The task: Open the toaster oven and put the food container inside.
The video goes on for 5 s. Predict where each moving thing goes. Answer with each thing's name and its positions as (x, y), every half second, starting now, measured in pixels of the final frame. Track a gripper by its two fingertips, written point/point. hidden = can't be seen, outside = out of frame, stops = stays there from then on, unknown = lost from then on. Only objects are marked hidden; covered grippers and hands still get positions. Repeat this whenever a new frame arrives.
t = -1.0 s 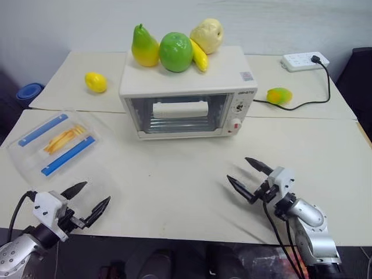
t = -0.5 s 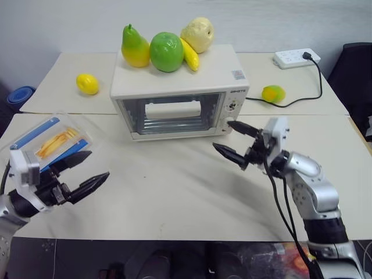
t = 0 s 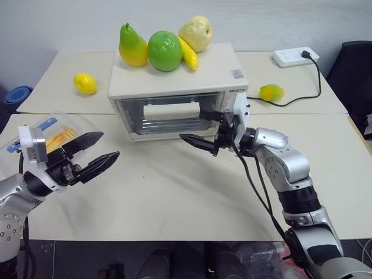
glass toaster oven door with white handle: (170, 115) (173, 137) (178, 152) (176, 159) (177, 159) (174, 160) (170, 160) stops
clear container of fries with blue clips: (46, 146) (47, 147) (48, 146) (46, 148) (51, 145) (43, 149) (70, 151) (110, 149) (153, 150) (162, 146) (161, 141)
left gripper: (104, 133)/(120, 152) (109, 115)/(116, 122) (141, 144)/(142, 146) (119, 170)/(121, 173) outside (2, 153)/(3, 156) (41, 155)/(41, 158) (81, 153)/(81, 155) (123, 149)/(123, 151) (124, 134)/(124, 136) (118, 142)/(119, 144)
right gripper: (198, 114)/(179, 135) (191, 141)/(182, 173) (226, 166)/(217, 192) (230, 144)/(219, 172) (214, 133)/(202, 164) (218, 133)/(206, 164) (221, 137)/(208, 167) (226, 142)/(213, 170) (232, 149)/(220, 176) (234, 158)/(222, 183) (210, 166)/(204, 180)

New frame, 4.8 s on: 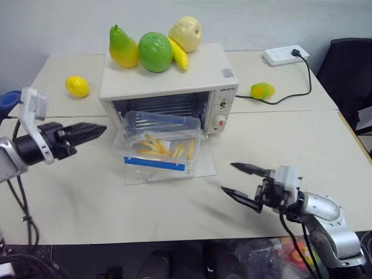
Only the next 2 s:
clear container of fries with blue clips: (159, 142) (164, 138) (163, 129) (162, 120) (161, 115)
left gripper: (106, 126)/(107, 127) (137, 167)/(138, 169) (124, 169)/(126, 179) (112, 171)/(115, 189) (105, 165)/(110, 194)
right gripper: (230, 164)/(221, 187) (179, 168)/(179, 170) (196, 168)/(196, 170) (214, 168)/(214, 170) (217, 167)/(217, 170)

